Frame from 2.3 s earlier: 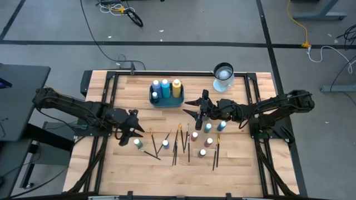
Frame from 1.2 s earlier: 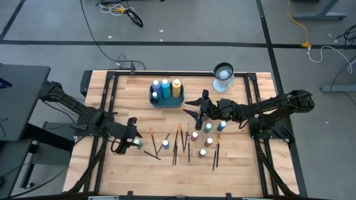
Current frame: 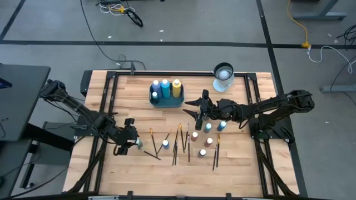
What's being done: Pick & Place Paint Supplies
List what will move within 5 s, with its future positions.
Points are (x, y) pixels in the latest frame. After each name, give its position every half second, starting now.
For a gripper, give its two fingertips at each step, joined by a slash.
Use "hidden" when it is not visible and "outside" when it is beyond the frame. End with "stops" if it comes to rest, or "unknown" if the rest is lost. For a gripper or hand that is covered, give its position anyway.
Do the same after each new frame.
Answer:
small green paint bottle: (139, 143) (139, 143) (142, 138) (151, 119) (160, 99) (161, 97) stops
robot's left gripper: (138, 136)/(137, 144) (138, 136)/(137, 143) (140, 136)/(139, 141) (149, 110)/(151, 115) (158, 95)/(160, 100) (161, 95)/(163, 98) (159, 91)/(162, 96) (159, 88)/(162, 93) (167, 114)/(167, 121) (167, 131)/(166, 138) (166, 136)/(165, 143)

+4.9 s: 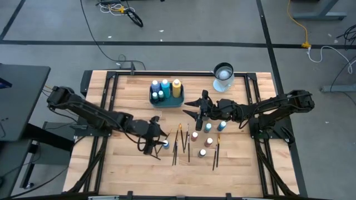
small dark blue paint bottle: (166, 144) (166, 144) (168, 132) (170, 116) (172, 100) (167, 94) (167, 96) stops
robot's left gripper: (167, 136)/(165, 143) (166, 137)/(164, 144) (168, 137)/(166, 146) (171, 130)/(171, 135) (169, 93)/(172, 96) (166, 89)/(168, 92) (167, 90)/(170, 93) (164, 89)/(167, 93) (164, 89)/(168, 93) (165, 87)/(169, 92) (162, 90)/(164, 96)
robot's right gripper: (183, 110)/(184, 104) (183, 114)/(184, 108) (183, 115)/(184, 108) (183, 115)/(184, 108) (183, 115)/(184, 108) (183, 115)/(184, 108) (183, 115)/(184, 108) (183, 114)/(184, 108) (183, 114)/(184, 108) (183, 118)/(183, 111) (185, 132)/(183, 125)

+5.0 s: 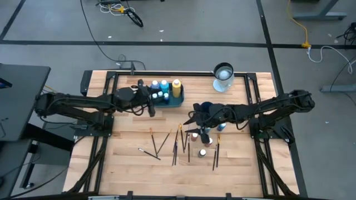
small red paint bottle: (194, 137) (194, 137) (193, 138) (192, 139) (179, 120) (172, 99) stops
dark blue cup: (206, 112) (207, 111) (207, 108) (208, 105) stops
robot's left gripper: (161, 90)/(164, 96) (157, 90)/(160, 96) (157, 91)/(159, 96) (157, 91)/(159, 96) (151, 85)/(153, 91) stops
robot's right gripper: (185, 132)/(183, 125) (187, 136)/(187, 127) (192, 139)/(192, 130) (192, 140)/(192, 136) (177, 117)/(177, 111) (171, 96)/(171, 92) (171, 98)/(172, 94) (169, 96)/(170, 92) (169, 98)/(170, 93) (171, 96)/(172, 89) (180, 107)/(180, 99)

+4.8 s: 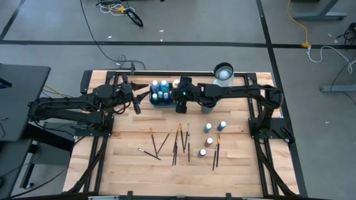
small teal paint bottle: (207, 128) (207, 128) (209, 131) (210, 134) (212, 137) hidden (218, 135) (218, 135) (217, 136) (214, 138) (212, 140)
small blue paint bottle: (221, 126) (221, 126) (221, 126) (221, 126) (221, 126) hidden hidden hidden hidden hidden (175, 102)
robot's right gripper: (174, 99)/(175, 92) (194, 124)/(194, 116) (207, 132)/(208, 124) (205, 132)/(206, 124) (207, 133)/(209, 126) (219, 130)/(220, 122) (221, 128)/(222, 120) (223, 129)/(224, 121) (222, 129)/(223, 125) (191, 121)/(191, 116) (180, 101)/(180, 97)

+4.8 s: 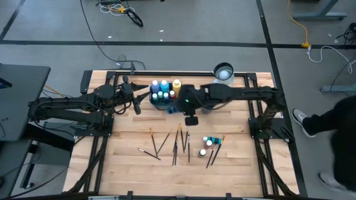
small blue paint bottle: (174, 109) (177, 91) hidden hidden hidden hidden hidden hidden (181, 88) stops
robot's right gripper: (180, 110)/(180, 106) (185, 93)/(184, 89) (186, 92)/(184, 89) (185, 91)/(182, 86) (183, 90)/(181, 84) (184, 86)/(182, 80) (184, 87)/(183, 81) (182, 107)/(183, 101) (189, 134)/(189, 128) (199, 142)/(199, 136) (201, 146)/(200, 141)

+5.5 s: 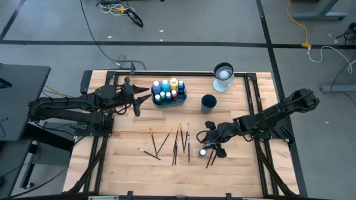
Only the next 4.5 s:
small maroon paint bottle: (208, 144) (208, 144) (205, 140) (198, 127) (184, 106) (178, 97) (180, 95) (181, 94) stops
robot's right gripper: (203, 149)/(201, 143) (203, 147)/(201, 141) (202, 144)/(201, 140) (195, 124)/(196, 121) (180, 98)/(182, 95) (175, 90)/(177, 88) (177, 91)/(179, 89) (178, 88)/(180, 85) (176, 86)/(179, 82) (175, 85)/(179, 80)

